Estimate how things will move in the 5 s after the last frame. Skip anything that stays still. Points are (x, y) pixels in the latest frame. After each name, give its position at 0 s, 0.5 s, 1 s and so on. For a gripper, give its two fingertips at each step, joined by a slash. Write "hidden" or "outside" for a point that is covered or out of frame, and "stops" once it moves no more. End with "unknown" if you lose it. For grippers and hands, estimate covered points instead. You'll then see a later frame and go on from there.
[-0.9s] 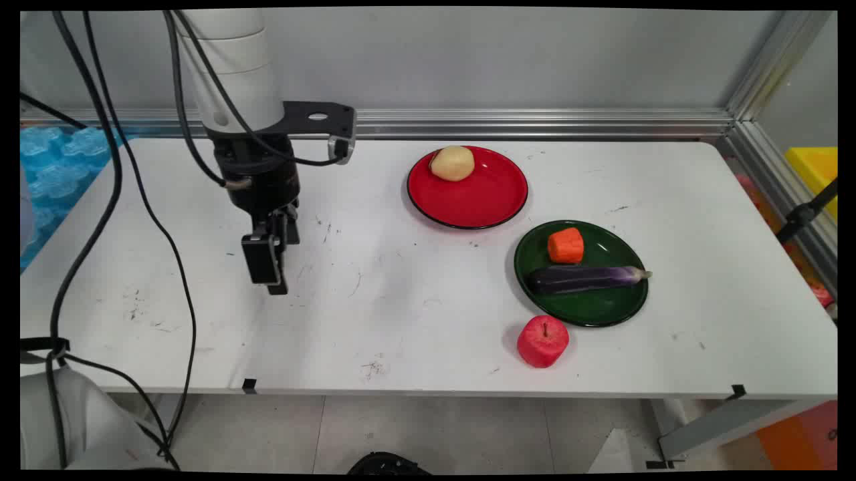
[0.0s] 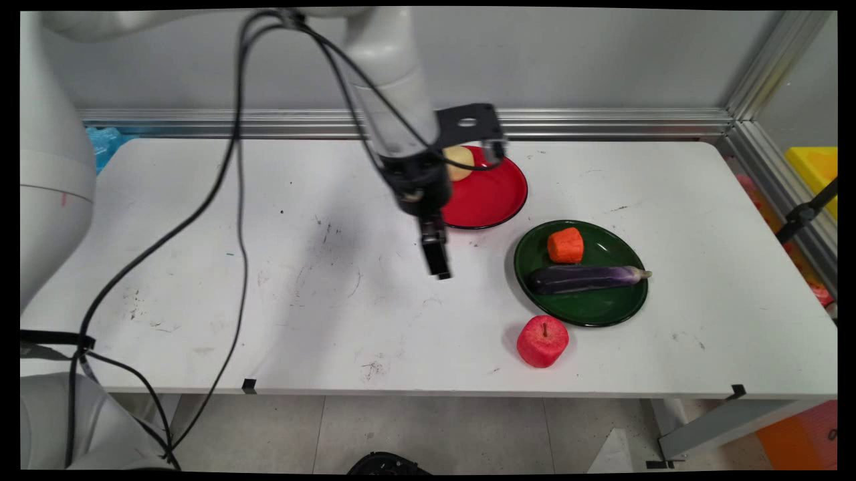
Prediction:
purple eggplant: (584, 279) (584, 279) (584, 279) (584, 279) (586, 277) (594, 269) (576, 258) (505, 262) (443, 270) (408, 274) (412, 281)
robot gripper: (445, 277)/(443, 232) (518, 277)/(509, 234) (545, 291)/(534, 249) (556, 294)/(545, 259) (557, 290)/(550, 267) (561, 282)/(554, 261) (541, 271)/(536, 251) (465, 272)/(463, 252) (400, 278)/(401, 257) (363, 281)/(368, 261) (367, 289)/(372, 269)

